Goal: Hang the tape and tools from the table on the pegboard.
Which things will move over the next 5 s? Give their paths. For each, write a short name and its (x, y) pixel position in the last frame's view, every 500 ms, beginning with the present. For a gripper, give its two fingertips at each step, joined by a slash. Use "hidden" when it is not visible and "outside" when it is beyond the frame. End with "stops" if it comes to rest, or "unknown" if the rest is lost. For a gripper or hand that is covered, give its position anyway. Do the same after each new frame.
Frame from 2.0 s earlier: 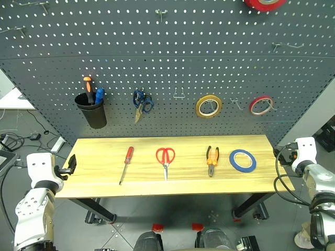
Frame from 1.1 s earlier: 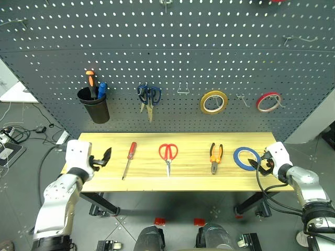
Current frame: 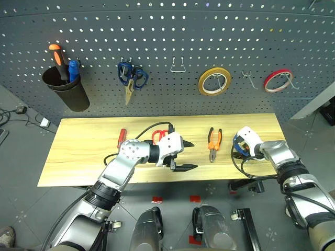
blue tape roll: (246, 145) (250, 147) (250, 109) (258, 89) (252, 90) (252, 89) (248, 87) (248, 86) (252, 86) stops
orange-handled pliers: (214, 144) (219, 145) (217, 144) (216, 144) (214, 143) (216, 143) (214, 142) (207, 129) (173, 42) (176, 42) (178, 43)
left gripper: (198, 166)/(195, 145) (204, 156)/(197, 136) (213, 131)/(204, 110) (215, 128)/(205, 107) (178, 151)/(171, 132) (162, 168)/(158, 147) (163, 168)/(160, 147) (163, 146)/(152, 128) (157, 132)/(140, 119) (162, 121)/(145, 108) (167, 109)/(150, 97)
right gripper: (233, 154)/(242, 145) (240, 155)/(244, 152) (238, 119)/(242, 119) (244, 98)/(249, 99) (219, 130)/(241, 120) (206, 142)/(225, 141) (205, 143)/(218, 142) (204, 134)/(210, 132) (167, 56)/(187, 44) (170, 56)/(188, 45) (172, 56)/(189, 45)

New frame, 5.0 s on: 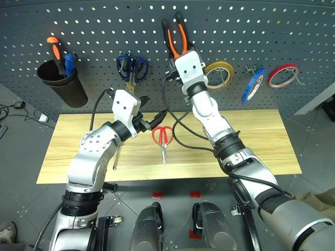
blue tape roll: (253, 85) (253, 86) (254, 86) (252, 85) (253, 86) (255, 87) (257, 88) (260, 88) (258, 88) stops
orange-handled pliers: (178, 43) (181, 47) (184, 52) (183, 51) (184, 51) (187, 52) stops
red-handled scissors: (163, 141) (164, 140) (165, 140) (164, 140) (165, 140) (167, 140) (174, 142) stops
left gripper: (167, 109)/(150, 97) (167, 122)/(147, 114) (166, 136)/(143, 135) (171, 149)/(152, 147) (174, 149)/(156, 148) (169, 147)/(164, 147) (171, 150)/(166, 150) (174, 150)/(161, 148) (182, 154)/(165, 151) (173, 150)/(170, 150) (173, 150)/(170, 150)
right gripper: (172, 56)/(189, 45) (172, 90)/(189, 77) (173, 132)/(188, 117) (180, 151)/(193, 136) (181, 155)/(193, 140) (180, 157)/(192, 143) (181, 156)/(194, 142) (181, 161)/(193, 145) (182, 163)/(194, 147) (195, 161)/(207, 146) (195, 160)/(206, 145)

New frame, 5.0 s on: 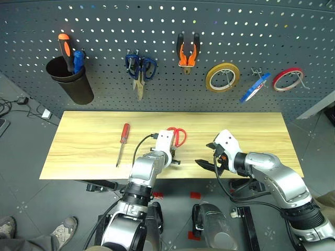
blue tape roll: (255, 88) (256, 88) (256, 87) (255, 87) (254, 87) (254, 85) (256, 83) (255, 81) (255, 83) (253, 88) (251, 89)
orange-handled pliers: (188, 53) (189, 53) (187, 53) (186, 52) (185, 52) (185, 51) (186, 48) (183, 45) (183, 48) (185, 54) (184, 54)
red-handled scissors: (174, 142) (165, 128) (154, 106) (135, 87) (134, 79) (132, 78) (131, 75) (127, 74) (132, 73) (136, 76) (133, 79)
red-handled screwdriver: (124, 142) (124, 141) (123, 141) (122, 142) (121, 142) (121, 141) (121, 140) (118, 140) (98, 122) (54, 61) (28, 23)
left gripper: (173, 150)/(170, 150) (164, 138)/(161, 138) (150, 119)/(147, 118) (133, 101)/(129, 101) (140, 103)/(126, 102) (139, 127)/(112, 124) (121, 138)/(100, 136) (122, 138)/(109, 136) (101, 123)/(95, 122) (58, 63)/(52, 61) (28, 8)/(17, 7)
right gripper: (195, 160)/(206, 145) (194, 162)/(205, 145) (189, 159)/(200, 140) (187, 148)/(199, 129) (185, 145)/(198, 127) (173, 150)/(187, 131) (157, 157)/(171, 138) (158, 159)/(170, 140) (154, 149)/(166, 127) (149, 135)/(162, 111) (142, 114)/(160, 93)

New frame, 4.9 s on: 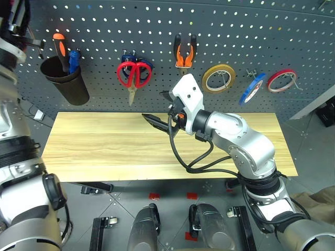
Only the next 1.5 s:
blue tape roll: (252, 89) (247, 88) (240, 89) (240, 98)
orange-handled pliers: (185, 54) (178, 55) (174, 59) (181, 70)
red-handled scissors: (134, 78) (127, 81) (127, 85) (138, 90)
red-handled screwdriver: (23, 13) (46, 63) (46, 70) (65, 76)
left gripper: (24, 1)/(17, 1) (44, 36)/(16, 30) (94, 78)/(56, 74) (93, 122)/(64, 123)
right gripper: (142, 114)/(160, 93) (142, 113)/(160, 92) (153, 118)/(170, 99) (180, 133)/(197, 121)

